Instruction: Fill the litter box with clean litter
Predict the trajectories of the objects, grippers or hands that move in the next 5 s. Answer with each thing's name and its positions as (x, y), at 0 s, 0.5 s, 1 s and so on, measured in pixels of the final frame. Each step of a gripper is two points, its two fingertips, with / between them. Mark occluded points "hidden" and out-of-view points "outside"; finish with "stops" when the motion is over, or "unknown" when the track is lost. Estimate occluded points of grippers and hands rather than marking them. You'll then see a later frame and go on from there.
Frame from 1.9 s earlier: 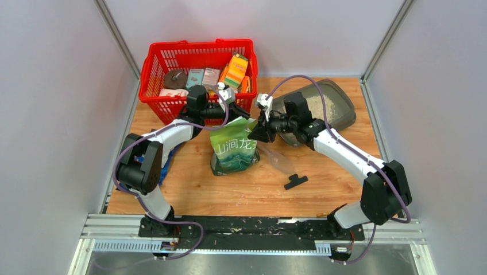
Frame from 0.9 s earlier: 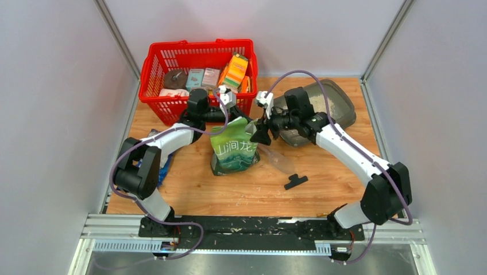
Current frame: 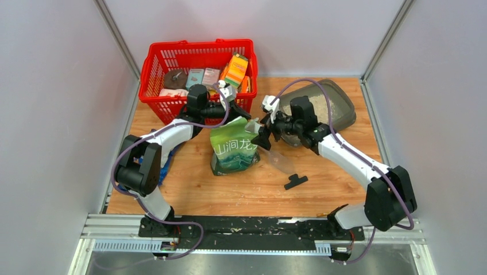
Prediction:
green litter bag: (234, 147) (234, 147) (234, 148) (234, 148) (235, 148) (235, 148) (237, 148) (238, 148) (241, 146) (244, 144) (243, 143)
robot's left gripper: (251, 117)/(251, 117) (251, 119)/(251, 119) (252, 118)/(252, 118) (250, 117)/(250, 117) (247, 117)/(247, 117) (241, 117)/(241, 117) (231, 116)/(231, 116) (215, 134)/(218, 143) (228, 134)/(230, 136) (237, 133)/(238, 134) (237, 132)/(237, 132)
robot's right gripper: (251, 141)/(259, 123) (249, 142)/(254, 124) (247, 140)/(249, 126) (249, 135)/(251, 127) (248, 134)/(249, 126) (246, 134)/(247, 127) (246, 134)/(246, 133) (249, 136)/(249, 136) (254, 134)/(254, 134) (256, 131)/(256, 130) (253, 133)/(254, 130)

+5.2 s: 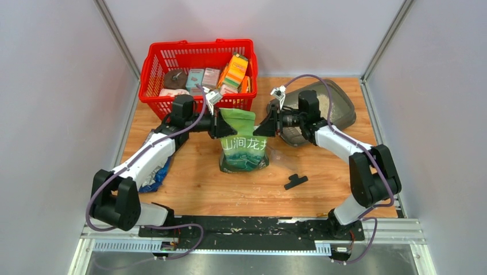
green litter bag: (243, 142) (242, 143) (241, 146) (241, 149) (242, 151) (242, 151) (243, 151) (244, 154) stops
robot's left gripper: (236, 132)/(236, 132) (233, 129)/(233, 129) (230, 138)/(230, 138) (227, 143)/(227, 143) (223, 146)/(224, 145) (211, 138)/(215, 147) (234, 135)/(234, 144) (239, 143)/(238, 150) (239, 149)/(239, 149) stops
robot's right gripper: (253, 133)/(253, 131) (252, 131)/(252, 131) (254, 140)/(254, 140) (255, 142)/(255, 142) (255, 142)/(255, 142) (256, 140)/(256, 140) (255, 139)/(255, 139) (255, 139)/(255, 139) (256, 128)/(258, 135) (267, 151)/(267, 135) (258, 153)/(256, 138)

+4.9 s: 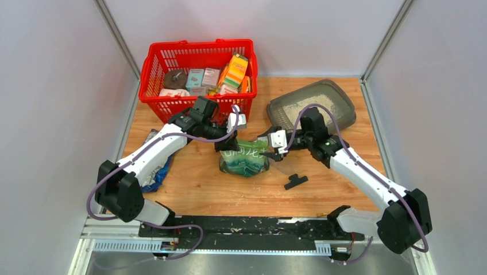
robot's left gripper: (240, 150)/(240, 150) (241, 150)/(241, 150) (240, 150)/(240, 150) (239, 149)/(239, 149) (238, 151)/(239, 152) (233, 153)/(233, 153) (227, 148)/(227, 148) (243, 147)/(243, 149) (249, 146)/(249, 146) stops
robot's right gripper: (259, 153)/(257, 138) (257, 154)/(254, 140) (256, 155)/(254, 142) (254, 152)/(254, 142) (253, 152)/(253, 145) (254, 148)/(254, 148) (249, 144)/(249, 144) (249, 144)/(249, 144) (250, 144)/(250, 144) (281, 133)/(287, 115) (300, 186)/(298, 174)

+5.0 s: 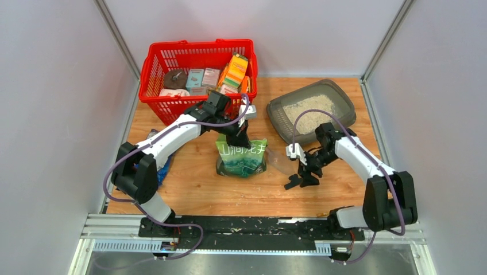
black bag clip: (295, 182) (295, 182) (295, 182) (295, 181) (295, 177) (296, 162) (293, 148) (284, 136) (280, 134) (276, 133) (273, 132)
robot's left gripper: (252, 148)/(252, 148) (252, 148)/(252, 148) (252, 148)/(252, 148) (252, 147)/(252, 147) (251, 147)/(251, 147) (252, 144)/(252, 146) (252, 133)/(254, 141) (262, 119)/(262, 134) (266, 128)/(266, 139) (269, 135)/(269, 135) (267, 135)/(267, 135)
robot's right gripper: (300, 186)/(298, 174) (296, 176)/(295, 167) (298, 176)/(296, 170) (297, 178)/(296, 176) (300, 176)/(300, 176) (308, 158)/(308, 158) (301, 154)/(301, 154) (292, 138)/(292, 138) (285, 135)/(285, 135) (283, 137)/(283, 137) (283, 136)/(289, 118)

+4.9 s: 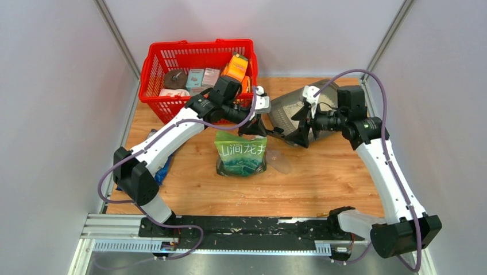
black bag clip: (273, 133) (272, 128) (271, 126) (271, 127) (273, 127) (276, 129) (275, 132) (273, 135) (274, 137) (280, 142) (279, 140)
robot's left gripper: (267, 135)/(267, 135) (267, 131)/(267, 131) (266, 129)/(266, 129) (265, 129)/(265, 129) (266, 129)/(266, 129) (264, 123)/(264, 130) (245, 131)/(245, 139) (248, 139)/(247, 147) (251, 146)/(251, 146) stops
robot's right gripper: (284, 138)/(290, 120) (279, 132)/(282, 118) (274, 128)/(276, 117) (272, 128)/(273, 119) (272, 124)/(272, 123) (273, 125)/(273, 124) (273, 129)/(273, 128) (269, 132)/(269, 131) (271, 134)/(270, 134) (277, 136)/(277, 136) (276, 138)/(276, 137)

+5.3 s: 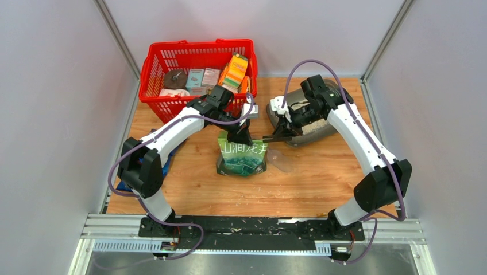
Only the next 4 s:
black bag clip: (277, 138) (272, 140) (268, 141) (264, 142) (259, 143) (254, 144) stops
robot's left gripper: (253, 145)/(253, 145) (253, 145)/(253, 145) (250, 139)/(250, 142) (236, 147)/(236, 147) (234, 146)/(234, 146) (233, 145)/(233, 145) (233, 145)/(233, 145) (230, 136)/(232, 143) (212, 111)/(219, 124)
robot's right gripper: (274, 136)/(274, 135) (270, 139)/(270, 139) (264, 140)/(264, 139) (261, 141)/(261, 140) (256, 140)/(256, 139) (252, 141)/(252, 141) (249, 142)/(249, 139) (254, 135)/(255, 119) (273, 107)/(291, 97)

